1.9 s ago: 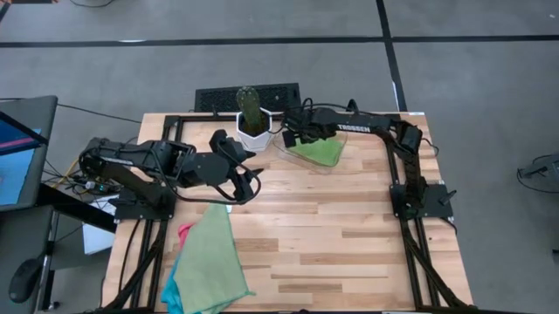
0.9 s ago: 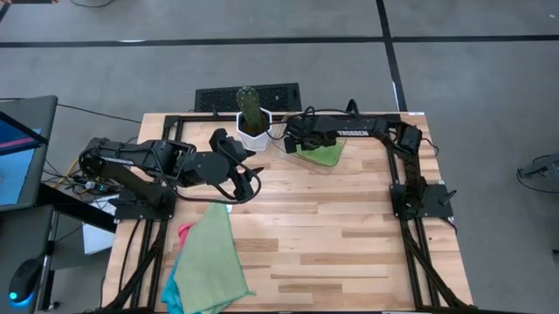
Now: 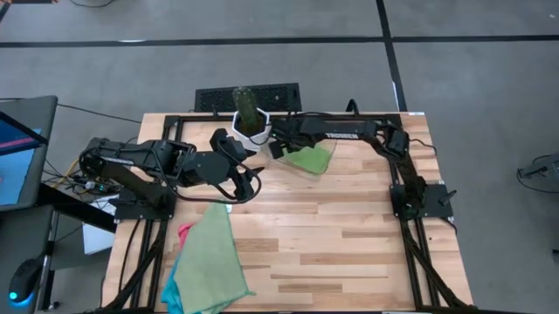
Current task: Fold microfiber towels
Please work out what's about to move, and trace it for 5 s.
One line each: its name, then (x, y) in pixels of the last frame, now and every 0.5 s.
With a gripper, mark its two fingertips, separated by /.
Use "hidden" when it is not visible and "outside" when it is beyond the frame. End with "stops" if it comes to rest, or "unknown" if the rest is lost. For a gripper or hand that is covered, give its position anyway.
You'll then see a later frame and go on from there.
robot's left gripper: (257, 153)/(264, 167) (258, 153)/(265, 167) (258, 151)/(265, 165) (231, 179)/(236, 193) (232, 255)/(235, 269) (225, 289)/(226, 304) (243, 276)/(243, 291) (248, 280)/(248, 294) (243, 284)/(243, 298) (240, 284)/(240, 293) (244, 269)/(244, 269)
robot's right gripper: (291, 145)/(292, 144) (320, 159)/(320, 158) (320, 148)/(321, 148) (347, 141)/(349, 140) (331, 216)/(335, 207) (280, 277)/(277, 263) (285, 279)/(281, 265) (307, 276)/(305, 260) (305, 271)/(304, 256) (305, 272)/(305, 257) (302, 268)/(302, 253)

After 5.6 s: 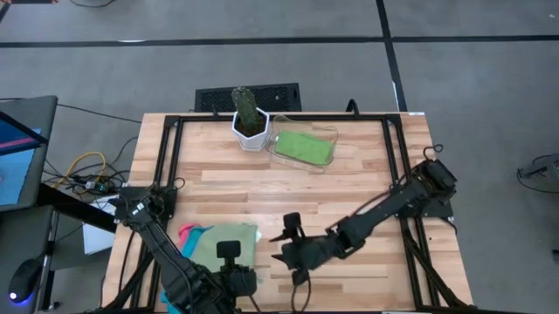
pale green towel: (223, 260) (225, 263) (227, 263) (227, 263) (227, 263) (228, 263) (231, 263) (233, 263) (237, 262) (246, 259) (279, 235)
robot's left gripper: (248, 275)/(248, 275) (246, 277)/(246, 277) (242, 281)/(242, 282) (239, 285)/(239, 285) (240, 284)/(240, 284) (240, 284)/(240, 284) (240, 278)/(240, 278) (241, 274)/(241, 274) (240, 269)/(240, 269) (242, 267)/(242, 267) (262, 218)/(262, 218)
robot's right gripper: (272, 256)/(270, 241) (261, 256)/(257, 243) (258, 243)/(255, 231) (260, 241)/(254, 230) (258, 247)/(251, 237) (257, 244)/(257, 244) (267, 246)/(266, 245) (268, 263)/(259, 251) (260, 254)/(254, 243) (265, 243)/(265, 243) (317, 194)/(317, 194)

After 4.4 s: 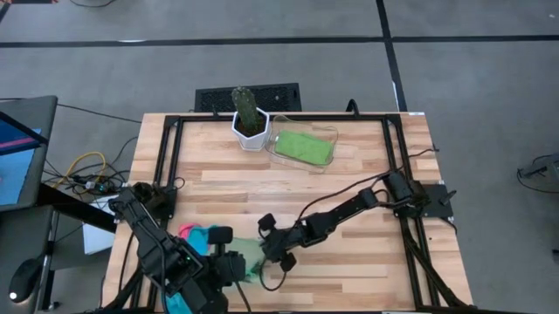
pale green towel: (239, 262) (274, 247) (294, 193) (299, 175) (294, 200) (307, 161) (307, 186) (289, 232) stops
robot's left gripper: (240, 269)/(240, 269) (259, 231)/(259, 231) (255, 154)/(255, 154) (254, 168)/(254, 168) (252, 167)/(252, 167) (262, 126)/(262, 126) (260, 179)/(260, 179) (254, 240)/(254, 240) (254, 229)/(254, 229) (256, 223)/(256, 223) (253, 224)/(253, 224)
robot's right gripper: (261, 248)/(260, 247) (304, 206)/(304, 206) (347, 156)/(347, 155) (343, 179)/(344, 178) (347, 178)/(347, 178) (354, 148)/(354, 147) (349, 197)/(349, 197) (339, 254)/(339, 253) (337, 242)/(337, 241) (338, 232)/(338, 232) (333, 230)/(333, 229)

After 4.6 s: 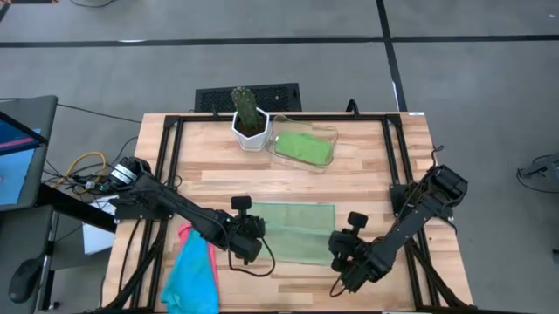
robot's left gripper: (255, 223)/(255, 223) (253, 224)/(253, 224) (254, 220)/(254, 222) (256, 206)/(257, 216) (264, 218)/(266, 231) (257, 250)/(257, 250) (250, 253)/(250, 253) (249, 253)/(249, 253) (255, 259)/(255, 259) (251, 264)/(251, 264) (243, 259)/(243, 259)
robot's right gripper: (335, 232)/(336, 231) (333, 229)/(333, 229) (332, 229)/(334, 224) (333, 223)/(337, 216) (333, 235)/(336, 227) (321, 256)/(321, 255) stops

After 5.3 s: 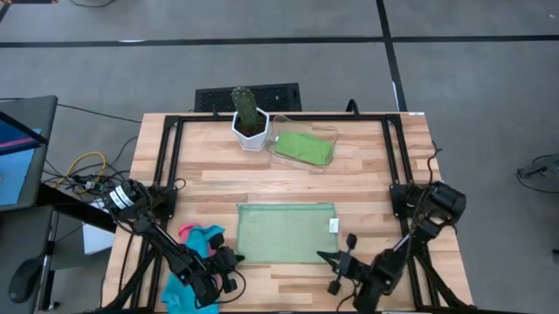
robot's left gripper: (245, 257)/(245, 257) (245, 257)/(245, 257) (245, 266)/(245, 266) (255, 267)/(255, 267) (271, 268)/(271, 268) (272, 268)/(272, 268) (276, 268)/(276, 268) (264, 257)/(264, 257) (262, 254)/(262, 254) (264, 257)/(264, 257) (254, 258)/(255, 258)
robot's right gripper: (317, 253)/(318, 252) (285, 269)/(285, 268) (282, 266)/(282, 265) (285, 267)/(285, 267) (284, 270)/(284, 269) (277, 261)/(277, 261) (280, 262)/(280, 262) (281, 262)/(281, 262) (269, 268)/(269, 267) stops

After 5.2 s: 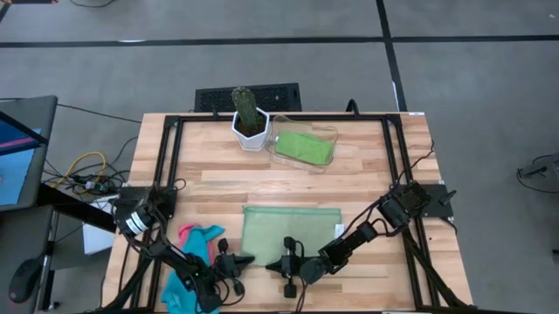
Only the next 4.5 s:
robot's left gripper: (253, 257)/(253, 257) (253, 263)/(253, 263) (255, 258)/(255, 258) (257, 261)/(257, 261) (261, 257)/(261, 257) (261, 260)/(261, 260) (265, 261)/(265, 261) (267, 255)/(267, 255) stops
robot's right gripper: (267, 269)/(267, 269) (293, 265)/(293, 264) (314, 263)/(314, 263) (314, 259)/(314, 259) (329, 262)/(329, 261) (337, 261)/(337, 261) (346, 265)/(347, 260) (345, 273)/(345, 261) (344, 270)/(344, 258) (346, 263)/(346, 260)

